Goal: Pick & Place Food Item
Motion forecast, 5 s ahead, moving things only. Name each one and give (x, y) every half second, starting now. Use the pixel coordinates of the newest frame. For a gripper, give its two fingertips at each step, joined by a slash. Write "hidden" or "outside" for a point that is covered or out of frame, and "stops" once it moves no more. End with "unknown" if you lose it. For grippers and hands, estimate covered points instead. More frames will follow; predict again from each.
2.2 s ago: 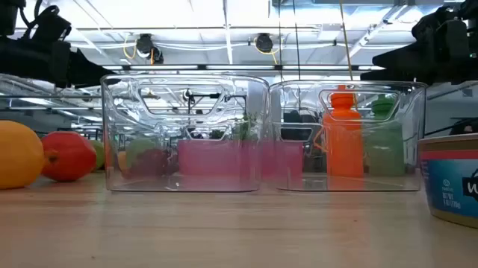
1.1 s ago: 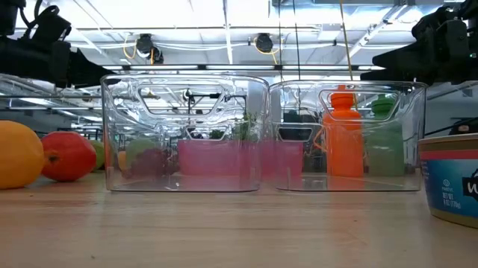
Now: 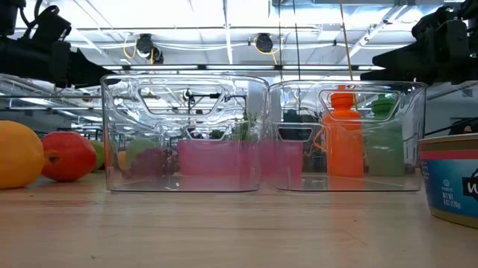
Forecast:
robot's right gripper: (377, 74)/(366, 87) (377, 74)/(366, 87) (377, 74)/(366, 87) (377, 74)/(366, 87) (377, 74)/(366, 87) (377, 74)/(366, 87) (377, 74)/(366, 87) (377, 74)/(366, 87) (377, 74)/(366, 87) (377, 74)/(366, 87) (378, 39)/(366, 74)

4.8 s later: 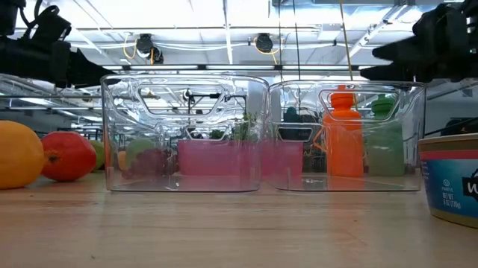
green bottle: (385, 137) (385, 137) (385, 137) (385, 137) (385, 137) (385, 137) (385, 137) (385, 137) (380, 137) (367, 136) (361, 136)
robot's right gripper: (377, 62)/(365, 81) (375, 35)/(365, 71) (384, 41)/(368, 79) (385, 78)/(368, 106) (337, 31)/(345, 43) (357, 39)/(384, 37) (346, 36)/(368, 39) (367, 80)/(392, 80) (368, 100)/(394, 100) (359, 102)/(384, 104) (359, 100)/(383, 100)

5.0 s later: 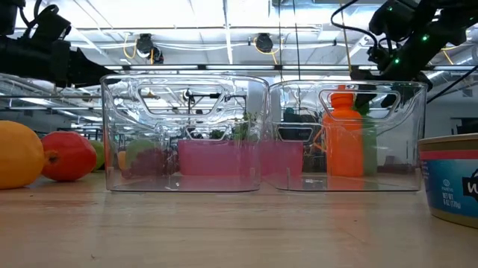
green bottle: (361, 136) (357, 135) (357, 132) (358, 129) (354, 108) (347, 88) (323, 70) (295, 67) (274, 88) (254, 109) (247, 120)
robot's right gripper: (359, 100)/(383, 100) (343, 107)/(365, 106) (344, 107)/(360, 106) (349, 93)/(364, 94) (363, 77)/(379, 77) (348, 46)/(362, 48) (328, 29)/(340, 31) (297, 29)/(307, 33) (256, 55)/(266, 58) (236, 67)/(246, 72) (247, 87)/(257, 90)

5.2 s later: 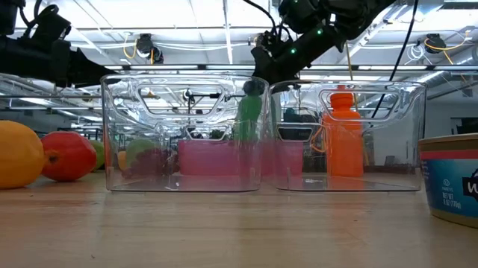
green bottle: (247, 123) (248, 133) stops
robot's right gripper: (245, 87)/(255, 91) (246, 96)/(256, 99) (245, 103)/(255, 104) (244, 102)/(257, 104) (262, 81)/(275, 85) (315, 67)/(329, 67) (345, 79)/(357, 79) (341, 96)/(352, 95) (332, 93)/(345, 95) (333, 97)/(347, 98) (334, 94)/(344, 95)

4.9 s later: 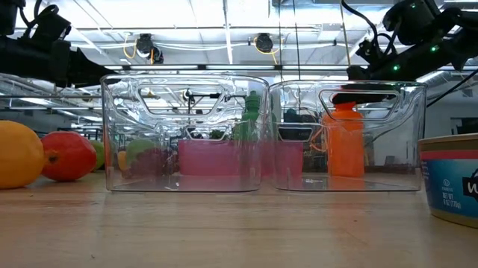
orange bottle: (345, 134) (324, 99) (303, 90) (287, 110) (285, 126) (286, 132) stops
robot's right gripper: (335, 95)/(344, 97) (326, 55)/(336, 60) (301, 44)/(309, 52) (277, 63)/(285, 70) (277, 79)/(285, 85) (273, 95)/(281, 98) (272, 91)/(282, 94) (286, 52)/(294, 60) outside outside/(458, 34) outside

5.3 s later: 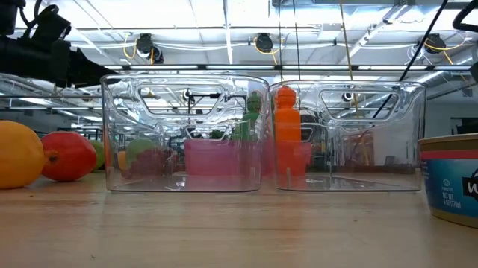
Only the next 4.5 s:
robot's right gripper: outside outside outside outside outside (463, 167)/(470, 156) outside outside (474, 171)/(475, 171) outside

